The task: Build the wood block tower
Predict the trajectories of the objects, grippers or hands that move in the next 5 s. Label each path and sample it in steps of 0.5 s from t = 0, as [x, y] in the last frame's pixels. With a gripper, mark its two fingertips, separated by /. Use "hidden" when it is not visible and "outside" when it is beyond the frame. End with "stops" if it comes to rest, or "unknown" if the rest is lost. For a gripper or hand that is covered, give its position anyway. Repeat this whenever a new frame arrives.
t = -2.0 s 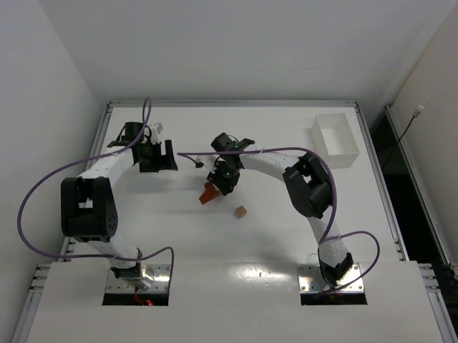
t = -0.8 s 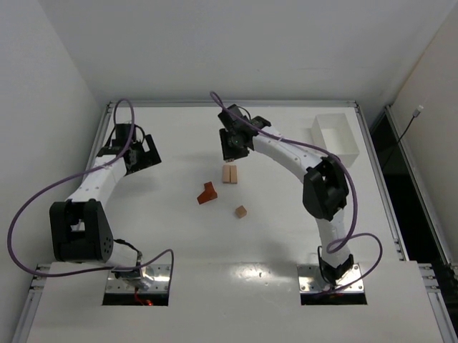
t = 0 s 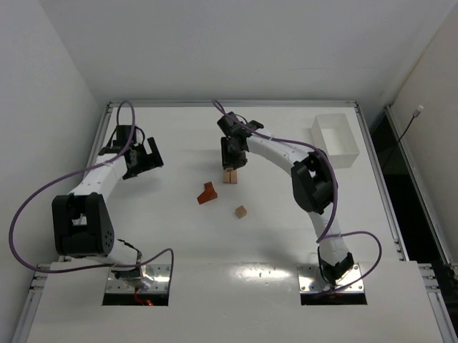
robot's right gripper: [226, 168]/[231, 168] [226, 170]/[231, 170] [228, 169]/[233, 168] [224, 168]/[235, 168] [224, 165]/[235, 162] [245, 219]/[249, 207] [235, 220]/[238, 209] [246, 219]/[243, 206] [250, 211]/[244, 199] [244, 213]/[237, 202] [243, 216]/[236, 205]

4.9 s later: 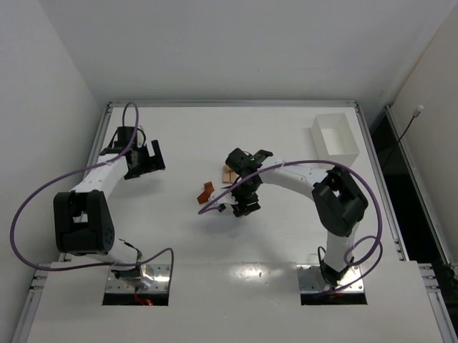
small light wood cube: [241, 212] hidden hidden hidden hidden hidden hidden [227, 175] stops
robot's right gripper: [244, 215]/[237, 205] [243, 217]/[236, 207] [243, 217]/[236, 208] [242, 217]/[239, 212] [229, 203]/[228, 198] [215, 178]/[219, 174] [226, 169]/[232, 168] [222, 176]/[228, 176] [225, 180]/[231, 180] [227, 178]/[232, 178] [225, 176]/[231, 176]

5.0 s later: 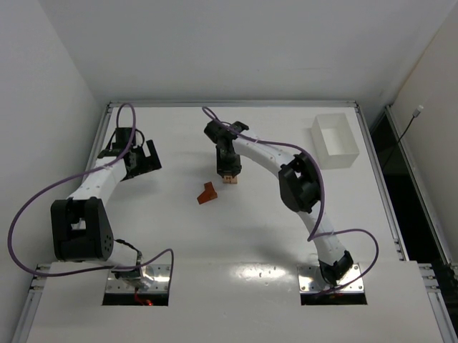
robot's left gripper: [135, 176]/[158, 168] [136, 176]/[159, 169] [137, 178]/[159, 170] [137, 178]/[160, 170] [137, 178]/[160, 170] [138, 178]/[160, 171] [137, 177]/[159, 170] [140, 175]/[163, 171] [149, 176]/[170, 173] [149, 172]/[169, 168] [143, 172]/[163, 166]
robot's right gripper: [225, 176]/[231, 176] [228, 176]/[234, 176] [227, 174]/[232, 174] [227, 174]/[233, 174] [229, 174]/[234, 174] [225, 174]/[234, 174] [221, 169]/[234, 168] [244, 177]/[256, 162] [244, 130]/[249, 124] [221, 166]/[221, 158] [230, 202]/[227, 196]

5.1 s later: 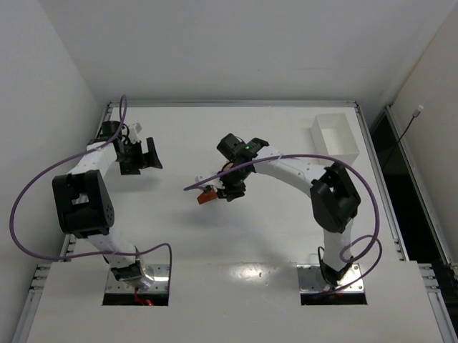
red-brown arch block: [210, 190] [210, 190] [210, 190] [210, 190] [210, 190] [208, 182] [210, 153] [219, 139] [224, 131] [219, 132] [214, 134]
robot's left gripper: [142, 172]/[162, 167] [138, 173]/[157, 167] [136, 174]/[155, 167] [136, 177]/[154, 170] [136, 177]/[155, 171] [131, 165]/[151, 160] [155, 127]/[174, 137] [181, 141]/[193, 155] [194, 135]/[209, 151] [202, 135]/[216, 151] [205, 138]/[219, 154]
robot's right gripper: [227, 201]/[225, 196] [213, 197]/[210, 192] [214, 199]/[211, 194] [213, 200]/[210, 195] [212, 196]/[211, 196] [204, 186]/[204, 185] [210, 155]/[210, 155] [221, 136]/[221, 137] [228, 128]/[228, 129] [220, 130]/[220, 131] [214, 135]/[214, 136]

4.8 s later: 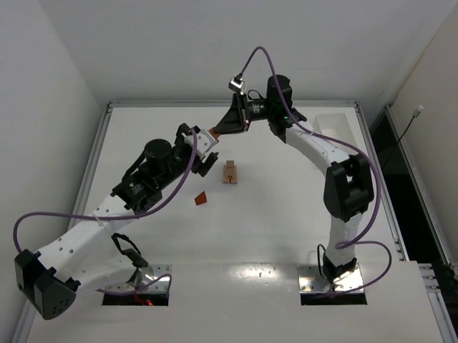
red-brown arch block: [214, 134] hidden hidden hidden hidden [218, 178] [218, 194] [226, 205] [233, 207] [236, 209] [237, 209]
robot's left gripper: [204, 137]/[218, 153] [206, 138]/[218, 151] [208, 140]/[216, 148] [209, 141]/[214, 147] [205, 144]/[210, 148] [217, 160]/[220, 164] [219, 195]/[221, 199] [223, 204]/[224, 209] [232, 208]/[232, 213] [237, 206]/[237, 218] [241, 168]/[250, 189]
robot's right gripper: [216, 134]/[216, 134] [213, 135]/[213, 136] [211, 137]/[211, 138] [212, 138]/[211, 142] [233, 120]/[233, 127] [263, 116]/[263, 122] [324, 102]/[327, 108] [336, 99]/[342, 103] [335, 104]/[341, 109] [335, 104]/[343, 108] [328, 102]/[340, 102]

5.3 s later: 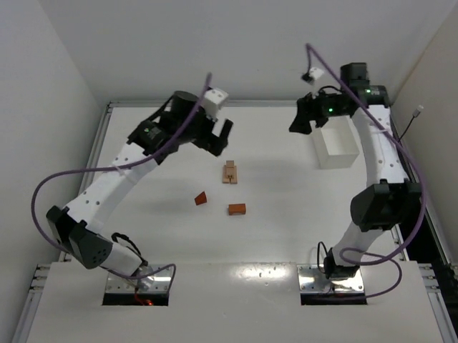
red-brown arch block: [237, 209] [237, 209] [237, 209] [237, 209] [237, 209] [237, 209] [237, 209] [232, 190] [227, 165] [235, 150] [236, 151]
robot's left gripper: [206, 130]/[228, 145] [116, 139]/[143, 133] [119, 155]/[144, 148] [126, 157]/[150, 151] [125, 158]/[149, 152] [126, 158]/[150, 152] [128, 160]/[151, 154] [129, 159]/[153, 154] [131, 158]/[155, 153] [126, 157]/[151, 151] [125, 156]/[150, 149]
robot's right gripper: [290, 129]/[299, 119] [258, 185]/[255, 174] [245, 198]/[241, 189] [236, 207]/[233, 199] [236, 214]/[233, 205] [236, 214]/[234, 206] [236, 212]/[235, 208] [226, 185]/[226, 181] [223, 162]/[226, 160] [233, 145]/[238, 146] [230, 151]/[235, 151]

